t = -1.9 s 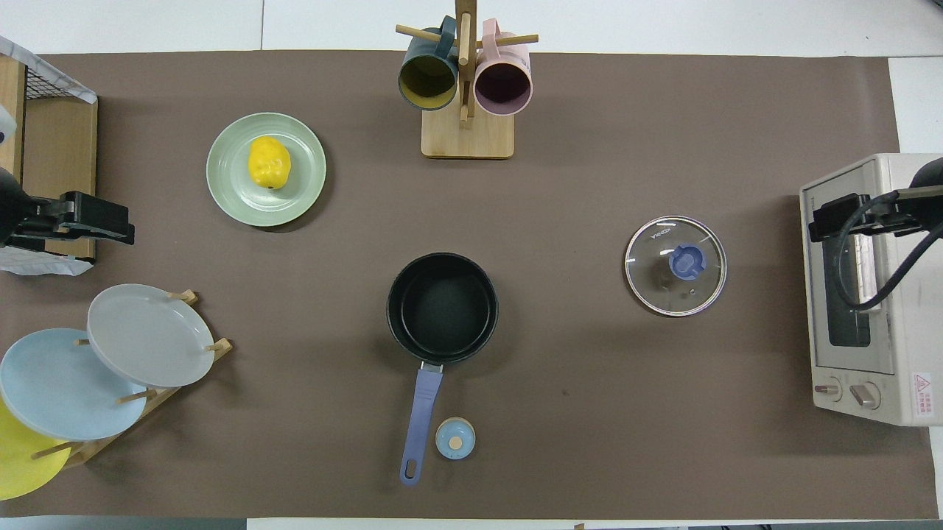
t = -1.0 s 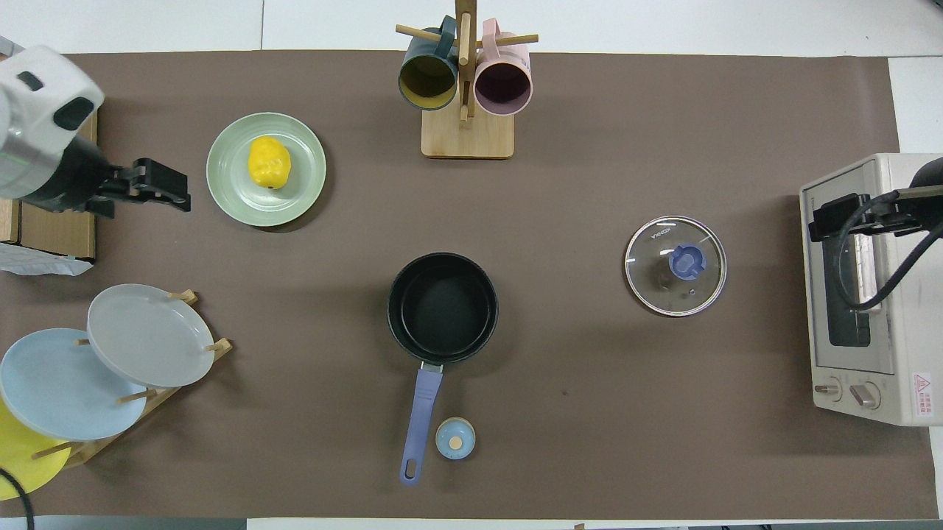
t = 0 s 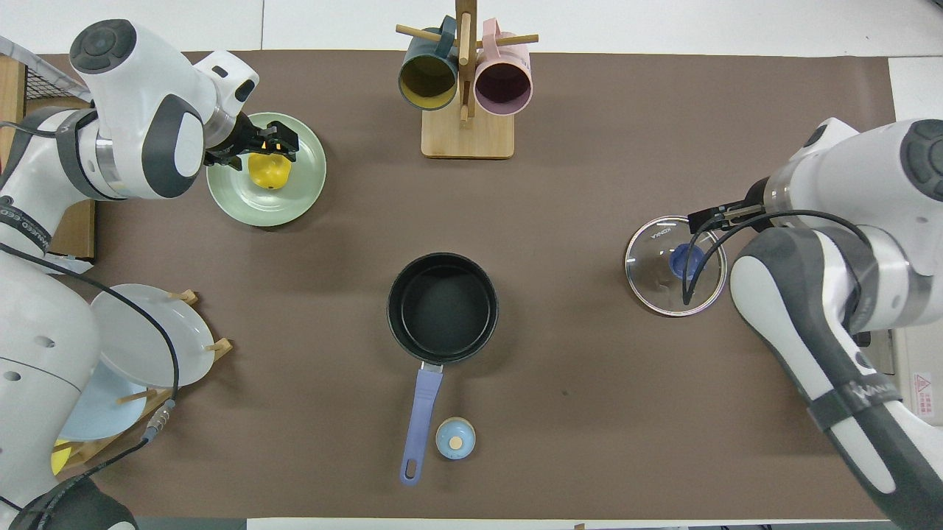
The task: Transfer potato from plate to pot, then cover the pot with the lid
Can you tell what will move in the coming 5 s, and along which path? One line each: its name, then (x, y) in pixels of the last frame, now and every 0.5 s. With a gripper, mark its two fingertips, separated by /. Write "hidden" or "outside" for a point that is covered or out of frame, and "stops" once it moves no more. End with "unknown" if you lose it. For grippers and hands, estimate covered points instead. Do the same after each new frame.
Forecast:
yellow potato: (268, 162) (268, 162) (268, 162) (260, 156) (410, 260) (438, 311) hidden hidden (448, 327) (448, 327) hidden
glass lid with blue knob: (675, 266) (675, 266) (675, 266) (675, 266) (672, 266) (669, 266) (650, 254) (618, 242) (588, 246) (526, 264) hidden
robot's left gripper: (290, 155)/(241, 164) (284, 158)/(239, 163) (285, 158)/(252, 161) (279, 140)/(237, 150) (434, 247)/(395, 257) (455, 295)/(420, 302) (461, 316)/(428, 323) (465, 319)/(431, 326) (444, 287)/(388, 299) (284, 222)/(209, 233) (140, 229)/(59, 235)
robot's right gripper: (751, 213)/(694, 224) (726, 232)/(673, 242) (702, 247)/(652, 257) (703, 251)/(652, 261) (698, 260)/(658, 268) (693, 259)/(659, 267) (679, 241)/(643, 251) (646, 232)/(605, 239) (605, 239)/(564, 244) (565, 251)/(524, 254) (471, 295)/(430, 299)

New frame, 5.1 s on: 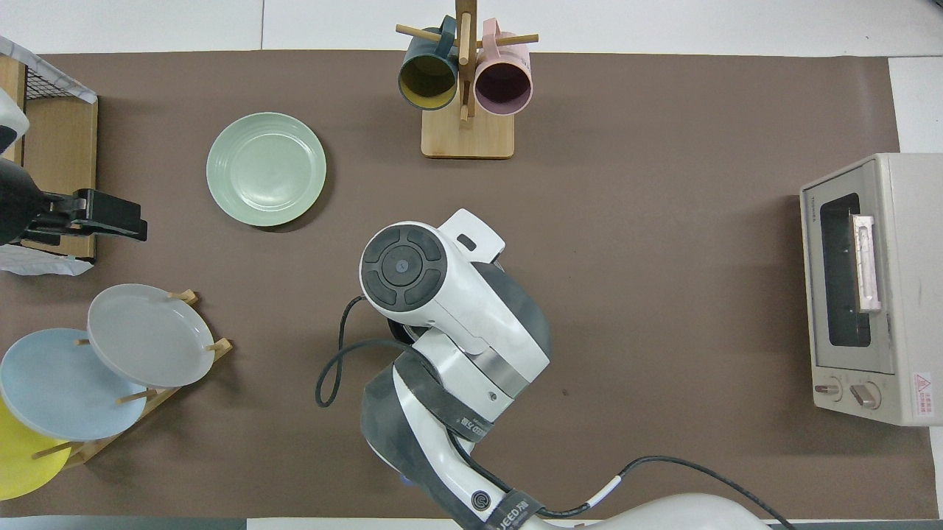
robot's left gripper: (137, 231)/(56, 236) (128, 242)/(44, 247) (129, 241)/(47, 242) (127, 239)/(45, 241) (127, 243)/(44, 244) (120, 241)/(37, 246) (119, 240)/(36, 247) (118, 238)/(35, 245) (116, 218)/(32, 227) stops
robot's right gripper: (472, 295)/(432, 299) (467, 298)/(427, 299) (461, 307)/(421, 306) (460, 310)/(420, 307) (460, 309)/(420, 307) (471, 311)/(413, 307) (497, 260)/(432, 249) (651, 187)/(575, 186) (826, 184)/(745, 194) (885, 218)/(803, 227) (893, 224)/(811, 232)

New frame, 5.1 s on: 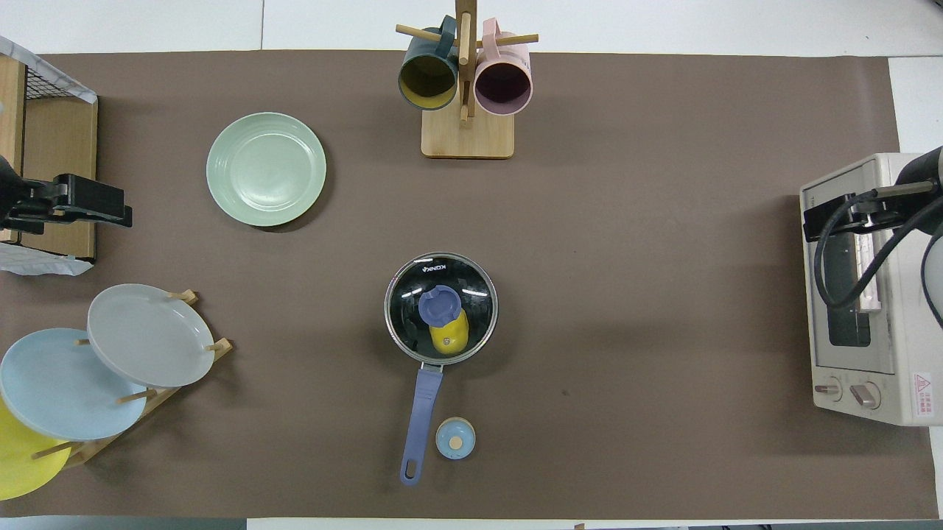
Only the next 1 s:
robot's right gripper: (896, 220)/(814, 228) (912, 220)/(830, 225) (916, 217)/(833, 221)

